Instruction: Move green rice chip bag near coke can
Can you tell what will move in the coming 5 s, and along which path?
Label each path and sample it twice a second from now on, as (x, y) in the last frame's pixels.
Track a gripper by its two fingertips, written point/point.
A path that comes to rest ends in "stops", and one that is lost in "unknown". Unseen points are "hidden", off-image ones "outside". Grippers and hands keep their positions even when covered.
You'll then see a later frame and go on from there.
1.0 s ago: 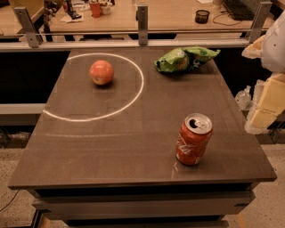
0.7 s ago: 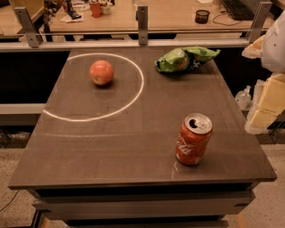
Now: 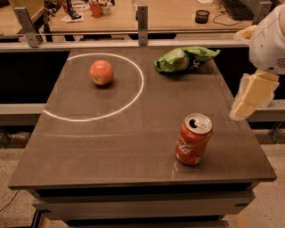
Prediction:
robot gripper: (235, 116)/(236, 37) (223, 98)/(233, 22) (211, 82)/(228, 12) (202, 73)/(220, 13) (196, 71)/(214, 17) (192, 74)/(209, 24) (187, 77)/(204, 30) (184, 80)/(198, 33) (182, 77)/(192, 37) (182, 69)/(186, 45) (187, 65)/(191, 44)

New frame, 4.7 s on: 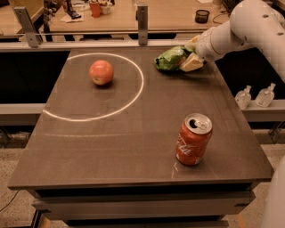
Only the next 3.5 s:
green rice chip bag: (187, 58) (193, 56) (201, 49) (210, 46) (216, 50) (217, 62) (212, 83) (209, 96)
robot gripper: (182, 68)/(186, 46) (189, 63)/(193, 43) (197, 55)/(201, 35) (206, 51)/(210, 30) (210, 55)/(214, 33) (209, 66)/(214, 45) (204, 86)/(208, 66) (201, 99)/(205, 78)

